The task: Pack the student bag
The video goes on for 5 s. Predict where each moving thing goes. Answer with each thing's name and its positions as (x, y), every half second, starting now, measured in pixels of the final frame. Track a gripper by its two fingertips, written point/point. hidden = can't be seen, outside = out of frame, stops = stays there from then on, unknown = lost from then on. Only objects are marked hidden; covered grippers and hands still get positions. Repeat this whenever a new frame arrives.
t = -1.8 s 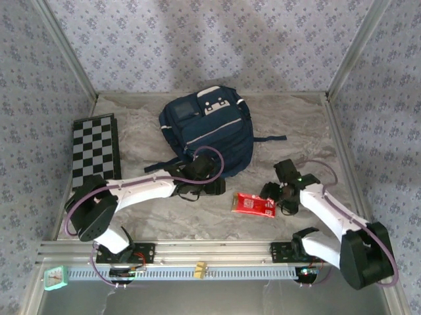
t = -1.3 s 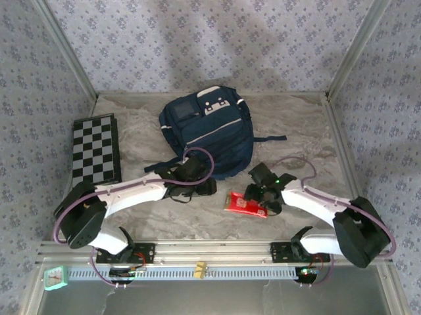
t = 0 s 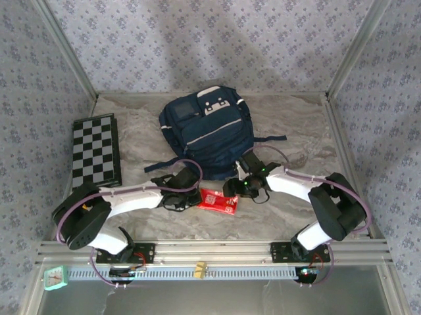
navy blue backpack: (210, 131) (210, 131) (210, 131) (215, 128) (216, 127) (216, 127) (216, 127) (212, 124) (214, 127) (224, 140) (223, 141)
flat red packet: (216, 201) (215, 201) (213, 199) (227, 182) (243, 169) (259, 159) (272, 151) (271, 151) (267, 149) (261, 138) (250, 130)
robot's left gripper: (194, 202)/(199, 200) (194, 202)/(197, 201) (192, 200)/(196, 199) (175, 176)/(187, 174) (175, 140)/(190, 144) (218, 136)/(229, 147) (215, 130)/(224, 138) (209, 126)/(215, 130) (213, 129)/(214, 129) (233, 136)/(234, 136) (233, 133)/(234, 133)
robot's right gripper: (225, 195)/(239, 195) (224, 199)/(231, 199) (226, 198)/(226, 198) (233, 187)/(233, 187) (261, 159)/(261, 160) (282, 155)/(283, 155) (282, 155)/(283, 155) (281, 154)/(281, 154) (277, 153)/(277, 153) (271, 141)/(271, 141) (254, 131)/(255, 131)

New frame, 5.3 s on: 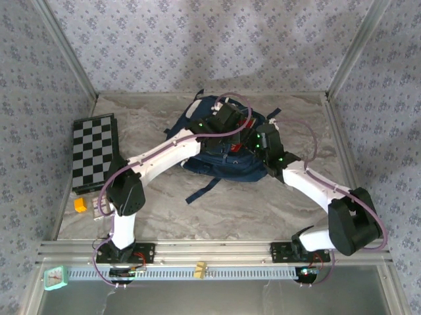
robot's left gripper: (232, 132)/(233, 132) (232, 133)/(232, 133) (231, 135)/(234, 135) (196, 136)/(207, 132) (200, 154)/(209, 146) (212, 160)/(219, 152) (215, 155)/(216, 154) (216, 147)/(216, 147) stops
robot's right gripper: (243, 133)/(249, 138) (256, 132)/(261, 136) (251, 133)/(256, 136) (246, 156)/(258, 159) (233, 169)/(246, 170) (238, 168)/(251, 171) (240, 168)/(252, 170) (231, 167)/(247, 169) (224, 157)/(242, 161) (228, 159)/(246, 163) (230, 161)/(243, 161)

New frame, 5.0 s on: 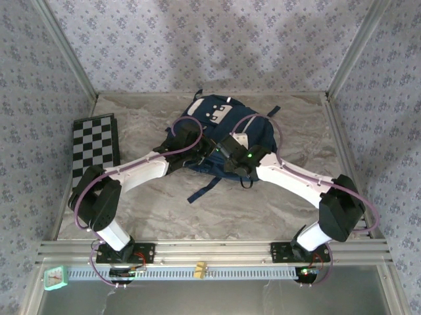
robot's left gripper: (214, 146)/(214, 146) (214, 146)/(214, 146) (213, 146)/(213, 145) (211, 144)/(211, 144) (205, 142)/(205, 141) stops
robot's right gripper: (230, 161)/(244, 161) (227, 168)/(236, 167) (227, 166)/(233, 166) (233, 164)/(233, 164) (249, 163)/(250, 163) (227, 164)/(237, 162) (221, 163)/(230, 161) (218, 157)/(233, 160) (225, 161)/(233, 162) (226, 161)/(227, 161) (237, 159)/(237, 159)

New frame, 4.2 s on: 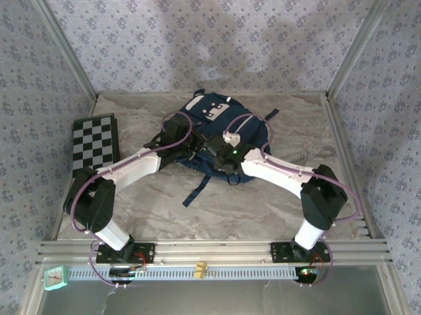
navy blue backpack: (220, 138) (219, 137) (218, 136) (217, 135) (216, 136) (216, 136) (212, 140) (208, 143) (210, 141) stops
robot's left gripper: (205, 142)/(205, 141) (205, 142)/(205, 141) (200, 141)/(200, 141) (183, 127)/(187, 122) (195, 154)/(201, 144) (201, 153)/(203, 150) (188, 149)/(188, 149) (172, 137)/(172, 137) (172, 133)/(172, 133) (166, 139)/(175, 130) (194, 160)/(202, 149)
robot's right gripper: (224, 160)/(231, 161) (227, 161)/(228, 161) (238, 158)/(239, 158) (211, 157)/(212, 157) (212, 159)/(212, 159) (213, 159)/(213, 159) (235, 160)/(235, 160) (221, 165)/(222, 165) (225, 161)/(225, 161) (221, 166)/(221, 166) (221, 166)/(222, 166)

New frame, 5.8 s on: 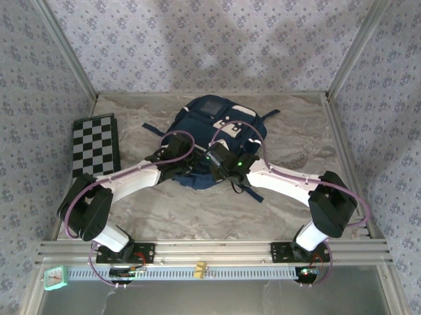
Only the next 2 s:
robot's left gripper: (197, 158)/(198, 157) (195, 152)/(195, 152) (147, 147)/(166, 134) (103, 169)/(125, 160) (119, 155)/(141, 152)
robot's right gripper: (220, 167)/(221, 166) (227, 156)/(227, 156) (262, 139)/(287, 141) (296, 156)/(319, 163) (282, 152)/(305, 154)

